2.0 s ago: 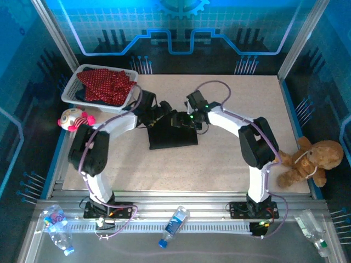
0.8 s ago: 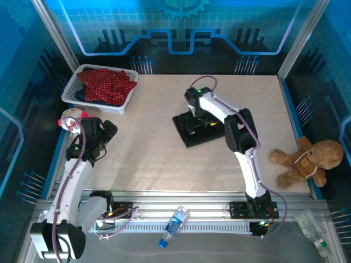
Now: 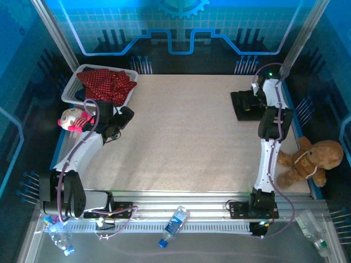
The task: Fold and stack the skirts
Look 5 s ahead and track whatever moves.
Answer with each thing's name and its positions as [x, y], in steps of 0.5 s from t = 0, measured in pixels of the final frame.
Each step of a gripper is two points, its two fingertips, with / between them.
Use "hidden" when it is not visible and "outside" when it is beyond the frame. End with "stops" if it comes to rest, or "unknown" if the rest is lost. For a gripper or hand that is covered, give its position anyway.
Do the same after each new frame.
red polka-dot skirt: [107, 87] [107, 87] [107, 87] [107, 87] [114, 88] [149, 93] [172, 112] [174, 106] stops
robot's left gripper: [119, 129]/[130, 115] [116, 125]/[129, 111] [104, 94]/[120, 85] [115, 82]/[125, 78] [120, 71]/[120, 71] [155, 63]/[156, 63] [195, 106]/[195, 106] [186, 84]/[186, 84] [184, 79]/[184, 78] stops
robot's right gripper: [247, 110]/[264, 109] [247, 117]/[265, 116] [240, 94]/[260, 93] [217, 99]/[235, 99] [220, 92]/[239, 94] [222, 86]/[237, 91] [215, 97]/[227, 101] [193, 121]/[204, 117] [189, 124]/[196, 123] [183, 127]/[190, 124] [177, 135]/[186, 126]

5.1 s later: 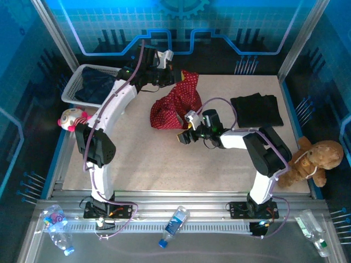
red polka-dot skirt: [175, 104] [175, 104] [174, 104] [186, 63] [193, 99] [195, 135] [194, 135] [191, 134] [188, 134] [188, 131] [188, 124]
robot's left gripper: [183, 78]/[183, 78] [169, 77]/[170, 77] [154, 60]/[154, 60] [166, 37]/[166, 37] [149, 105]/[158, 95] [142, 109]/[155, 97] [164, 122]/[178, 112] [152, 140]/[165, 129] [156, 134]/[171, 125] [159, 140]/[176, 135] [167, 108]/[182, 104]
robot's right gripper: [178, 135]/[186, 126] [187, 119]/[187, 118] [219, 87]/[219, 87] [221, 52]/[222, 51] [184, 144]/[185, 136] [202, 124]/[218, 117] [208, 142]/[223, 149] [201, 138]/[217, 146] [231, 145]/[243, 155] [237, 150]/[238, 151] [226, 149]/[226, 149]

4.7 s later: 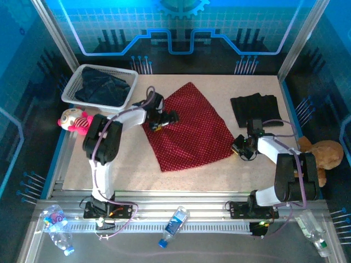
red polka-dot skirt: [188, 129] [188, 121] [188, 121] [188, 121] [188, 121] [185, 119] [183, 115] [183, 77] [190, 57] [189, 69] [188, 69]
robot's left gripper: [161, 128]/[176, 122] [159, 115]/[175, 113] [148, 158]/[156, 152] [150, 151]/[155, 145] [151, 153]/[155, 148] [152, 146]/[153, 146] [143, 118]/[143, 118] [140, 46]/[140, 45] [138, 35]/[138, 35] [137, 42]/[137, 42] [140, 27]/[140, 27]
robot's right gripper: [234, 149]/[234, 150] [225, 149]/[225, 149] [225, 150]/[225, 150] [224, 148]/[224, 149] [224, 148]/[224, 148] [225, 147]/[225, 147] [231, 123]/[231, 123] [231, 50]/[232, 50] [245, 35]/[245, 35] [247, 42]/[248, 42] [242, 25]/[242, 25]

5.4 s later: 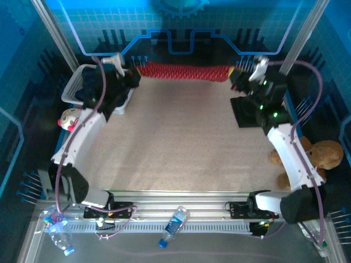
red polka-dot skirt: [186, 72] [186, 92] [185, 113] [184, 113] [182, 111] stops
robot's left gripper: [138, 72]/[138, 72] [141, 150]/[141, 150] [143, 115]/[144, 115] [145, 102]/[145, 102] [144, 102]/[144, 102] [139, 101]/[148, 93] [150, 102]/[163, 91] [151, 122]/[163, 111] [154, 104]/[166, 93] [153, 104]/[163, 92] [152, 105]/[162, 93]
robot's right gripper: [231, 69]/[232, 69] [222, 144]/[222, 144] [220, 109]/[221, 109] [216, 88]/[216, 88] [214, 88]/[214, 88] [208, 79]/[214, 83] [199, 81]/[212, 88] [192, 96]/[205, 104] [189, 94]/[201, 102] [174, 87]/[184, 96] [187, 86]/[197, 94]

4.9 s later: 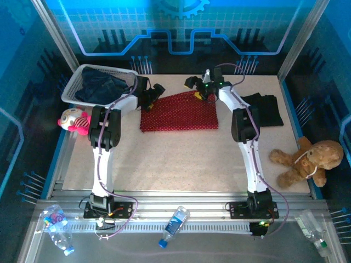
red polka-dot skirt: [180, 112] [180, 112] [180, 111] [180, 113] [183, 114] [184, 115] [184, 115] [184, 115] [175, 116] [168, 118] [173, 120]
robot's left gripper: [152, 105]/[161, 93] [155, 102]/[166, 89] [164, 120]/[173, 106] [161, 129]/[170, 115] [144, 121]/[156, 109] [134, 126]/[148, 116] [141, 130]/[151, 123] [148, 126]/[154, 122] [143, 124]/[143, 124] [138, 106]/[139, 106] [165, 110]/[165, 110]
robot's right gripper: [185, 86]/[195, 95] [197, 91]/[208, 100] [183, 108]/[193, 119] [187, 117]/[199, 127] [190, 118]/[202, 128] [193, 106]/[204, 117] [205, 109]/[216, 120] [202, 116]/[213, 126] [197, 118]/[207, 128] [185, 120]/[193, 128] [188, 130]/[188, 130]

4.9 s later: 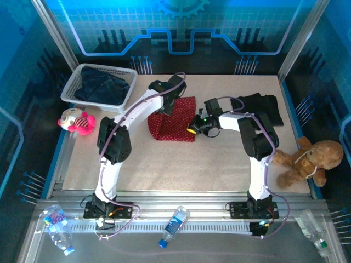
robot's left gripper: [159, 108]/[160, 109] [180, 118]/[181, 118] [182, 117]/[188, 119] [168, 105]/[182, 105] [171, 118]/[181, 112] [169, 131]/[178, 126] [168, 126]/[180, 119] [164, 118]/[175, 106] [163, 118]/[175, 107] [167, 109]/[178, 99] [159, 121]/[170, 110]
robot's right gripper: [188, 130]/[188, 130] [187, 130]/[187, 130] [187, 129]/[188, 129] [199, 119]/[203, 123] [180, 99]/[191, 108] [178, 101]/[188, 111] [184, 105]/[195, 115] [180, 116]/[190, 127] [179, 118]/[190, 127] [168, 130]/[180, 138] [180, 118]/[194, 123]

